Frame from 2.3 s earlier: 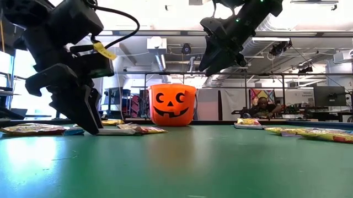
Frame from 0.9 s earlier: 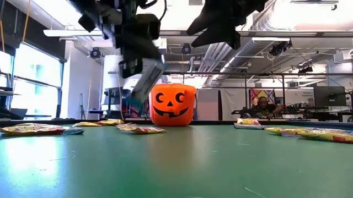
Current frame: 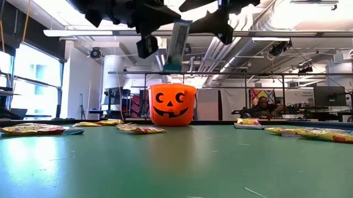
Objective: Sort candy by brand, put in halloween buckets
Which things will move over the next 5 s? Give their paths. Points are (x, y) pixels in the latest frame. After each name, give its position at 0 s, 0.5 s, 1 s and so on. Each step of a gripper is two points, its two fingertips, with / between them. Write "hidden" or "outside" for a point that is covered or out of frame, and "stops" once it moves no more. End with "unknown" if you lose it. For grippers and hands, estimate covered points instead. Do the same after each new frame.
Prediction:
white and blue Hershey's bar: (178, 46) (184, 26) (192, 21) hidden hidden hidden hidden hidden hidden hidden hidden
robot's left gripper: (180, 20)/(180, 20) (186, 11)/(186, 11) (188, 2)/outside (187, 2)/outside (187, 5)/outside (186, 9)/outside (184, 17)/(184, 7) (184, 21)/(184, 11) (184, 22)/(184, 12) stops
robot's right gripper: (180, 14)/(184, 33) (181, 17)/(183, 29) (184, 20)/(184, 21) outside outside outside outside outside (300, 78)/(313, 81) (296, 122)/(315, 124) (287, 121)/(305, 123)

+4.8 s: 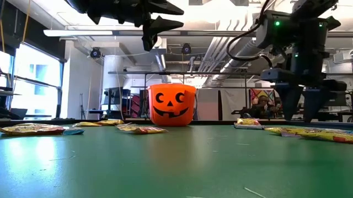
white and blue Hershey's bar: (329, 130) (329, 130) (329, 130) (329, 130) (336, 130) (336, 130) (338, 130) (340, 130) (324, 81) hidden hidden
robot's left gripper: (183, 24)/(183, 14) (183, 24)/(183, 14) (183, 23)/(183, 13) (183, 23)/(183, 13) (182, 24)/(183, 14) (182, 25)/(182, 15) (181, 29)/(181, 19) (180, 31)/(180, 21) stops
robot's right gripper: (288, 121)/(306, 123) (281, 120)/(298, 122) (290, 132)/(309, 135) (300, 135)/(306, 135) (292, 119)/(292, 119) (314, 118)/(314, 118) (332, 134)/(319, 132) (332, 139)/(331, 139) (293, 96)/(293, 96) outside outside

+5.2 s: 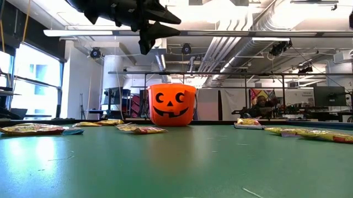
black bucket: hidden hidden (340, 70) (321, 91) (321, 91) (321, 91) (320, 88) (330, 79) (347, 63) hidden hidden
yellow candy packet: (287, 131) (287, 131) (287, 131) (281, 131) (279, 131) (279, 131) (274, 131) (271, 131) stops
robot's left gripper: (180, 33)/(180, 23) (178, 36)/(179, 27) (177, 38)/(178, 30) (177, 39)/(178, 30) (177, 39)/(178, 30) (177, 39)/(178, 30) (177, 39)/(177, 31) (177, 40)/(177, 31) (177, 40)/(177, 31) (176, 40)/(177, 31) (175, 43)/(175, 35)

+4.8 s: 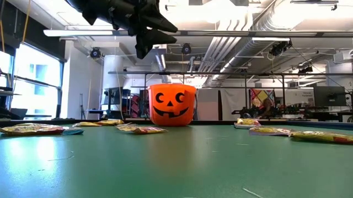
robot's left gripper: (176, 40)/(177, 32) (171, 48)/(172, 40) (168, 53)/(169, 45) (161, 63)/(162, 57) (158, 72)/(160, 66) (122, 100)/(129, 98) (112, 116)/(126, 113) (112, 130)/(126, 129) (112, 130)/(114, 130) (114, 110)/(114, 110) (121, 85)/(121, 85)
robot's right gripper: outside outside outside (254, 112)/(254, 112) (229, 102)/(232, 104) (227, 103)/(235, 107) (221, 83)/(229, 88) (221, 82)/(229, 88) (219, 81)/(227, 86) (208, 67)/(214, 74) (195, 35)/(197, 47)

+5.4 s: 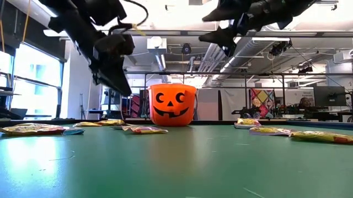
white and blue Hershey's bar: (125, 127) (125, 127) (128, 127) (133, 127) (138, 127) (150, 127) stops
robot's left gripper: (130, 95)/(131, 94) (130, 108)/(132, 109) (119, 114)/(119, 119) (120, 128)/(117, 132) (128, 125)/(128, 125) (168, 87)/(168, 87) (150, 100)/(154, 96) (127, 118)/(128, 119) (131, 124)/(129, 125) (130, 130)/(126, 131) (137, 127)/(135, 128)
robot's right gripper: (202, 22)/(200, 40) (207, 27)/(202, 40) (203, 39)/(201, 50) (200, 38)/(200, 49) (199, 43)/(201, 53) (208, 55)/(208, 64) (214, 64)/(214, 72) (214, 65)/(214, 72) (211, 64)/(212, 71) (210, 67)/(214, 73) (210, 66)/(214, 73)

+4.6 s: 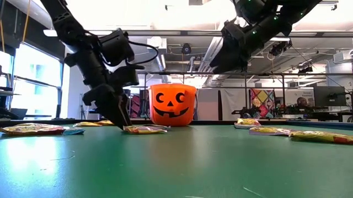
white and blue Hershey's bar: (153, 127) (153, 127) (155, 127) (164, 117) (176, 101) (190, 62) (191, 49) (198, 34) (206, 31) (214, 27) (253, 12)
robot's left gripper: (128, 131)/(124, 133) (138, 126)/(137, 127) (139, 132)/(140, 133) (141, 131)/(141, 131) (159, 107)/(159, 107) (171, 65)/(171, 65) (174, 53)/(174, 53) (178, 37)/(178, 37) (178, 39)/(178, 38) (180, 47)/(177, 38) (180, 45)/(177, 38)
robot's right gripper: (210, 67)/(214, 73) (210, 66)/(214, 73) (210, 66)/(213, 72) (210, 64)/(211, 70) (206, 68)/(205, 73) (201, 47)/(198, 53) (203, 25)/(199, 34) (197, 32)/(194, 37) (189, 31)/(189, 32) (203, 27)/(203, 28) (257, 17)/(257, 19)

